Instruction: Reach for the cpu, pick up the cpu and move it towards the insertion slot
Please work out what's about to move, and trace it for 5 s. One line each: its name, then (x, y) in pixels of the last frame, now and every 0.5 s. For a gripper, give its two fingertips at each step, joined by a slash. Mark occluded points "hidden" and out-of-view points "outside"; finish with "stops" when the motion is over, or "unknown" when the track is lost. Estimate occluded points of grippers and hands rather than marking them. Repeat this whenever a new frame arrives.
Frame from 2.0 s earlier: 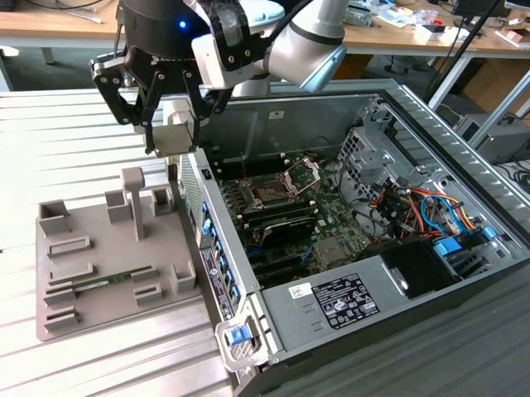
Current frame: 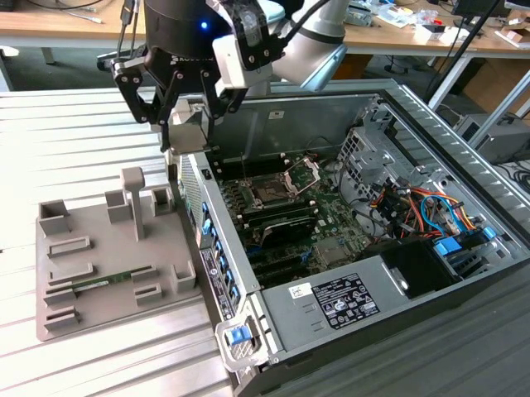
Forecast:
square silver CPU chip: (187, 138) (190, 138) (193, 138) (196, 137) (199, 137) (202, 137) (205, 137) (208, 137) (211, 136) (214, 136) (217, 136)
gripper: (203, 138)/(166, 143) (206, 137)/(169, 142) (208, 137)/(172, 142) (211, 137)/(175, 142) (214, 137)/(178, 142) (217, 136)/(181, 141) (220, 136)/(184, 141) (222, 136)/(187, 141) (225, 136)/(190, 140) (228, 135)/(193, 140) (231, 135)/(197, 140)

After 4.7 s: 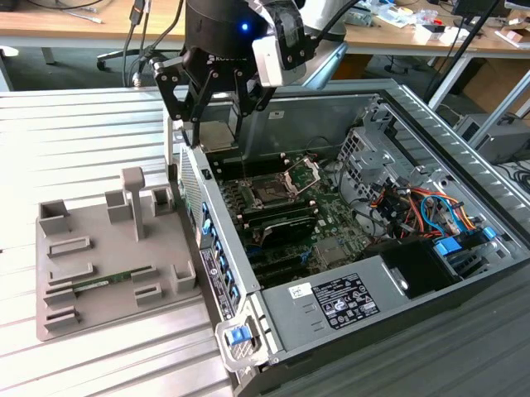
square silver CPU chip: (215, 136) (218, 136) (221, 136) (224, 135) (228, 135) (231, 135) (234, 134) (237, 134) (241, 134) (244, 134) (247, 133)
gripper: (229, 135)/(194, 140) (232, 135)/(198, 140) (235, 135)/(201, 139) (238, 134)/(204, 139) (241, 134)/(208, 139) (244, 134)/(211, 138) (247, 134)/(214, 138) (250, 133)/(217, 138) (253, 133)/(220, 138) (256, 133)/(224, 137) (259, 132)/(227, 137)

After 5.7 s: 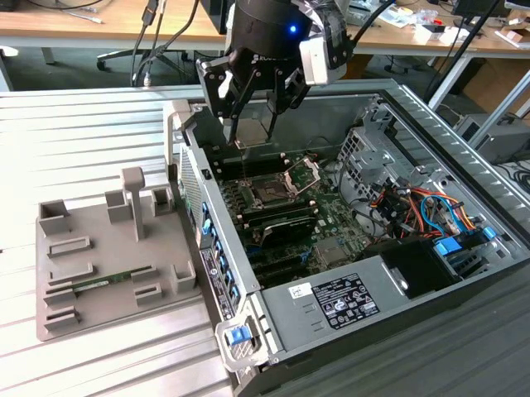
square silver CPU chip: (251, 133) (254, 133) (258, 132) (260, 132) (263, 132) (265, 131) (268, 131) (270, 131) (272, 131) stops
gripper: (263, 132)/(231, 136) (265, 132)/(234, 136) (268, 132)/(237, 136) (271, 131)/(240, 136) (274, 131)/(243, 135) (276, 131)/(246, 135) (278, 131)/(248, 135) (280, 130)/(250, 135) (283, 130)/(253, 134) stops

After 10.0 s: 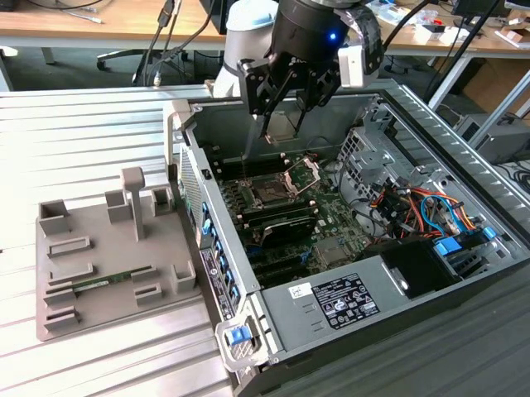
square silver CPU chip: (280, 128) (281, 129) (283, 129) (285, 130) (286, 130) (288, 131) (290, 131) (293, 132) (295, 133) stops
gripper: (290, 127)/(261, 131) (291, 128)/(263, 132) (293, 128)/(264, 132) (294, 128)/(266, 133) (296, 129)/(268, 133) (298, 129)/(270, 133) (299, 130)/(271, 134) (300, 130)/(272, 134) (305, 132)/(278, 136) stops

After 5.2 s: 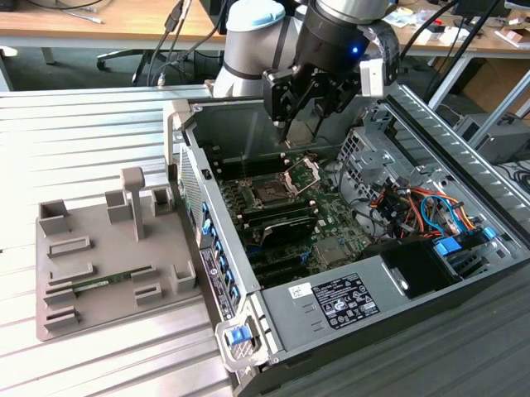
square silver CPU chip: (299, 134) (300, 134) (302, 135) (303, 135) (304, 135) (305, 135) (306, 136) (308, 136) stops
gripper: (308, 133)/(281, 137) (309, 133)/(282, 137) (310, 133)/(283, 137) (311, 134)/(284, 138) (312, 134)/(286, 138) (313, 134)/(287, 138) (314, 135)/(288, 139) stops

